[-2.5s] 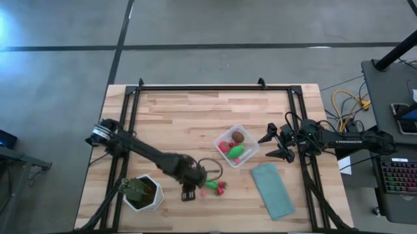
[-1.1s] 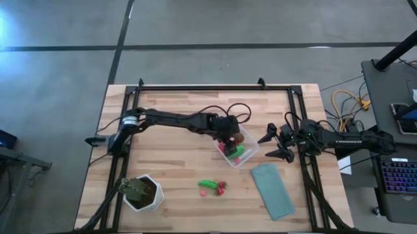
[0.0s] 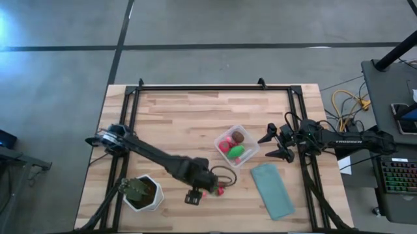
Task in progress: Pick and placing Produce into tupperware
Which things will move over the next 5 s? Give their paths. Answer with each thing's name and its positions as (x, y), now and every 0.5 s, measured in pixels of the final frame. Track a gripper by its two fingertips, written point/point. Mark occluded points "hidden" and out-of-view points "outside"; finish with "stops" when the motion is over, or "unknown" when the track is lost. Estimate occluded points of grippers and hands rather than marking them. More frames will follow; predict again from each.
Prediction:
small pink fruit: (203, 193) hidden hidden hidden hidden hidden hidden hidden (226, 141) stops
robot's left gripper: (205, 179)/(202, 192) (204, 189)/(202, 200) (206, 191)/(204, 200) (205, 190)/(203, 197) (205, 191)/(204, 196) (204, 182)/(204, 188) (212, 150)/(212, 154) (227, 136)/(227, 140) (225, 136)/(227, 146) (216, 150)/(214, 164) (207, 176)/(206, 189)

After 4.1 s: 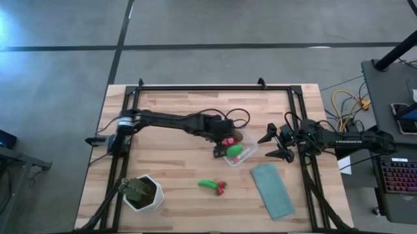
green toy pea pod: (208, 185) hidden hidden hidden hidden (228, 135) (230, 134) stops
robot's left gripper: (224, 135)/(226, 146) (210, 163)/(208, 176) (208, 178)/(206, 190) (208, 179)/(207, 190) (208, 180)/(207, 184) (221, 135)/(222, 140) (229, 130)/(231, 136) (223, 140)/(223, 148) (218, 177)/(217, 185) (220, 187)/(219, 199) (221, 190)/(219, 202)

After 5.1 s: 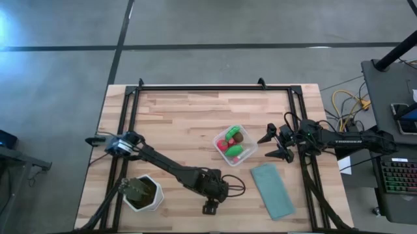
robot's left gripper: (221, 191)/(219, 203) (221, 185)/(221, 197) (221, 190)/(219, 199) (221, 188)/(220, 197) (221, 188)/(220, 197) (221, 189)/(220, 195) (225, 155)/(225, 162) (224, 134)/(226, 142) (227, 140)/(231, 149) (219, 124)/(223, 132) (206, 126)/(210, 135)
robot's right gripper: (264, 155)/(257, 143) (264, 155)/(257, 143) (264, 155)/(257, 143) (264, 155)/(257, 143) (264, 155)/(257, 143) (264, 155)/(257, 143) (264, 155)/(257, 143) (264, 155)/(257, 143) (264, 155)/(257, 142) (270, 145)/(261, 135) (286, 106)/(275, 100)

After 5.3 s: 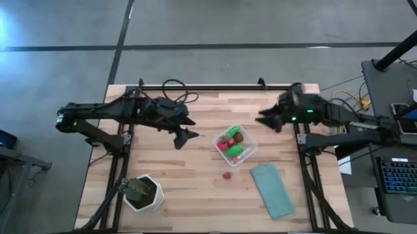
robot's left gripper: (196, 124)/(199, 133) (181, 124)/(184, 134) (175, 129)/(178, 138) (174, 131)/(177, 140) (172, 132)/(173, 143) stops
robot's right gripper: (257, 116)/(259, 110) (251, 159)/(253, 147) (244, 185)/(243, 172) (228, 191)/(228, 179) (222, 185)/(223, 174) (226, 181)/(227, 171) (225, 179)/(227, 170) (227, 180)/(229, 171) (226, 179)/(227, 174) (225, 178)/(226, 175) (221, 181)/(223, 172)

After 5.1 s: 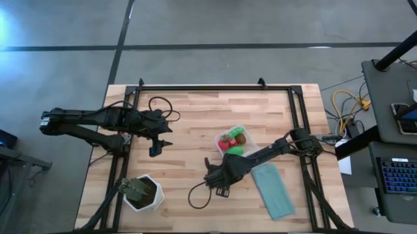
robot's left gripper: (173, 132)/(173, 143) (173, 132)/(173, 143) (173, 132)/(173, 143) (173, 132)/(173, 143) (173, 132)/(173, 143) (173, 132)/(173, 143) (174, 131)/(174, 142) (173, 131)/(173, 142) (170, 134)/(165, 145) (145, 133)/(137, 145) (141, 132)/(134, 143)
robot's right gripper: (221, 182)/(223, 172) (216, 184)/(218, 173) (220, 183)/(221, 173) (220, 181)/(221, 172) (220, 180)/(221, 174) (221, 162)/(224, 156) (239, 148)/(244, 142) (234, 147)/(239, 141) (240, 135)/(242, 127) (265, 134)/(264, 127) (279, 129)/(277, 124)

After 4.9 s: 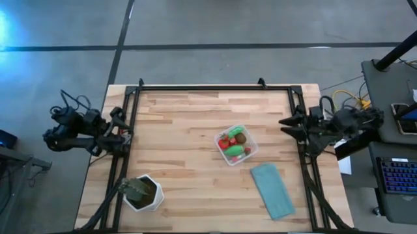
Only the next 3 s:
robot's left gripper: (137, 130)/(130, 142) (157, 141)/(153, 151) (164, 148)/(162, 156) stops
robot's right gripper: (280, 130)/(278, 123) (279, 144)/(276, 137) (269, 147)/(267, 140) (265, 150)/(264, 144) stops

